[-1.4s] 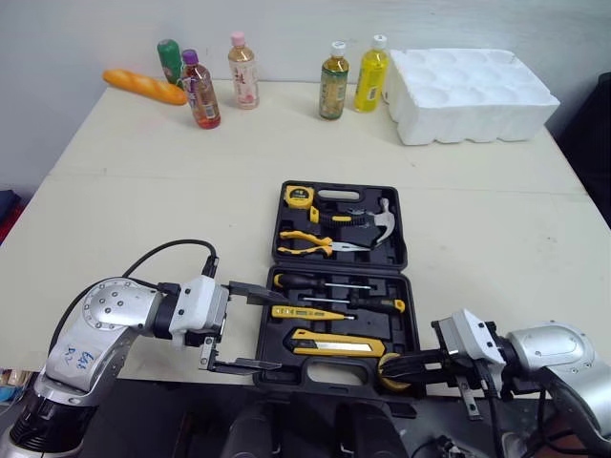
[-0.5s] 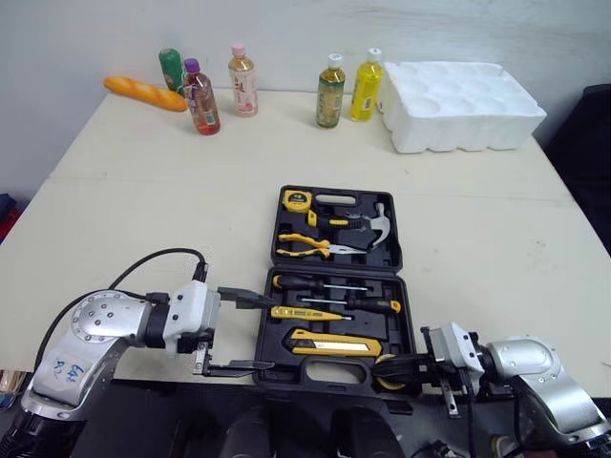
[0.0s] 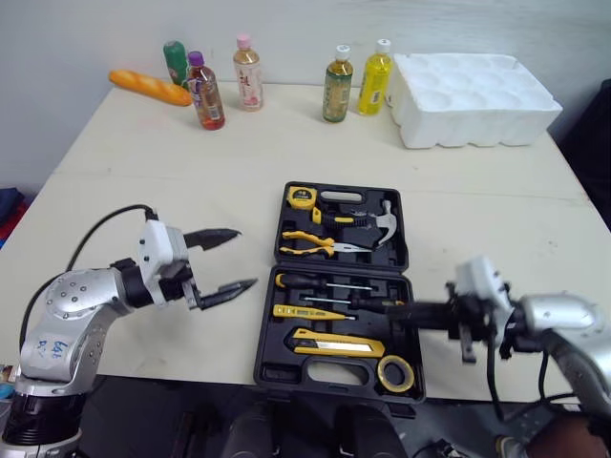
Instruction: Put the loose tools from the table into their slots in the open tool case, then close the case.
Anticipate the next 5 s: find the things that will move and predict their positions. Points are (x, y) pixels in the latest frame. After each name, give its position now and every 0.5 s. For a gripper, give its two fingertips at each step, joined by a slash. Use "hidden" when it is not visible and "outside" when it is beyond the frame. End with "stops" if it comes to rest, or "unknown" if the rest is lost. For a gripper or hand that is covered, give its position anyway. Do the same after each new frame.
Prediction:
black plastic tool case: (340, 289) (340, 288) (341, 286) (341, 284) (338, 275) (337, 270) (338, 269) (335, 267) (335, 267) (336, 256) (336, 241)
yellow tape roll: (395, 374) (396, 371) (396, 368) (396, 365) (391, 352) (389, 344) (390, 344) (387, 341) (387, 341) (386, 332) (386, 320)
left gripper: (241, 233)/(258, 280) (251, 241)/(264, 274) (262, 249)/(269, 267) (273, 258)/(275, 261) (256, 245)/(264, 253) (252, 229)/(262, 239) (270, 210)/(274, 215) (285, 206)/(285, 211) (286, 211)/(285, 216) (287, 205)/(286, 211) (287, 197)/(287, 204)
right gripper: (387, 309)/(388, 315) (392, 296)/(393, 302) (397, 282)/(398, 288) (402, 269)/(403, 275) (410, 254)/(405, 266) (413, 238)/(406, 251) (407, 222)/(406, 228) (400, 222)/(400, 226) (394, 224)/(394, 228) (393, 216)/(393, 221) (393, 205)/(393, 211)

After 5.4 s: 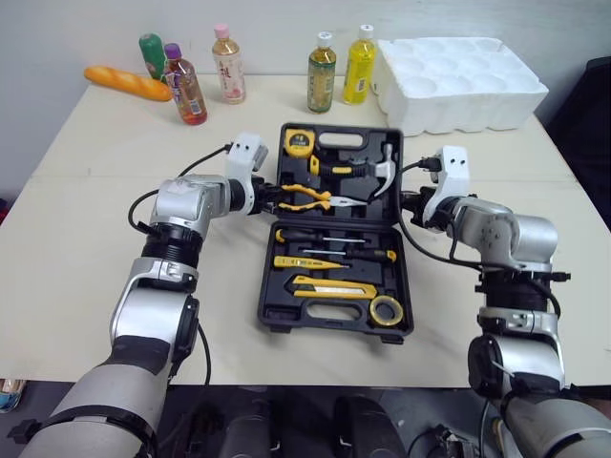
black plastic tool case: (337, 230) (333, 240) (329, 254) (323, 272) (323, 272) (328, 274) (333, 273) (356, 267) (363, 263) (360, 261) (339, 260)
yellow tape roll: (386, 311) (376, 305) (368, 303) hidden hidden hidden hidden hidden hidden hidden hidden
left gripper: (287, 190)/(287, 198) (273, 197)/(275, 203) (252, 209)/(259, 218) (209, 227)/(230, 255) (208, 222)/(226, 245) (254, 203)/(258, 210) (281, 202)/(282, 206) (283, 224)/(284, 229) (283, 228)/(284, 233) (283, 230)/(284, 234) (265, 238)/(267, 242)
right gripper: (393, 197)/(393, 202) (398, 208)/(395, 213) (409, 222)/(400, 233) (439, 244)/(415, 278) (430, 286)/(415, 315) (396, 338)/(393, 347) (381, 344)/(380, 349) (410, 305)/(409, 310) (425, 289)/(423, 293) (428, 277)/(426, 281) (411, 266)/(409, 270)

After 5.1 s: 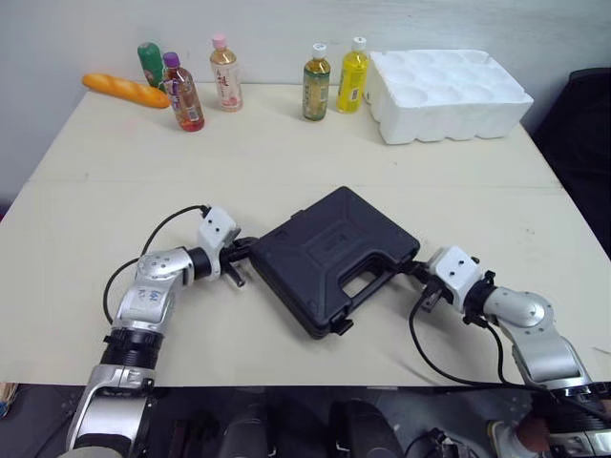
black plastic tool case: (333, 260) (335, 260) (339, 261) (344, 261) (348, 263) (347, 268) (345, 269) (340, 269) (333, 268) (331, 268) (338, 267)
left gripper: (260, 239)/(262, 244) (232, 214)/(233, 218) (353, 219)/(353, 223) (407, 241)/(406, 246) (411, 247)/(410, 252) (416, 260)/(414, 264) (412, 260)/(410, 265) (407, 258)/(405, 263) (402, 255)/(400, 260) (397, 252)/(395, 257) (385, 251)/(384, 256)
right gripper: (405, 264)/(403, 268) (409, 276)/(407, 280) (419, 295)/(417, 299) (415, 287)/(413, 291) (414, 293)/(412, 297) (417, 289)/(415, 293) (420, 279)/(418, 283) (417, 273)/(415, 277) (410, 271)/(408, 275) (410, 274)/(408, 278) (419, 292)/(417, 296)

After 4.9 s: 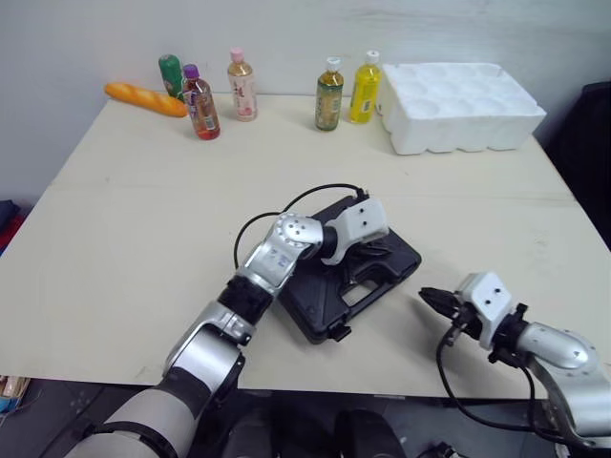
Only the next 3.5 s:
black plastic tool case: (336, 267) (347, 265) (349, 264) (349, 266) (344, 267) (338, 267) (341, 265) (343, 262)
left gripper: (391, 248)/(390, 253) (359, 262)/(358, 267) (332, 289)/(331, 295) (331, 299)/(329, 305) (333, 299)/(331, 304) (334, 298)/(332, 303) (297, 271)/(296, 276) (173, 258)/(189, 295)
right gripper: (421, 289)/(419, 293) (411, 304)/(409, 309) (374, 327)/(373, 333) (350, 337)/(349, 342) (344, 334)/(343, 339) (340, 329)/(339, 334) (401, 314)/(400, 319) (539, 220)/(510, 264)

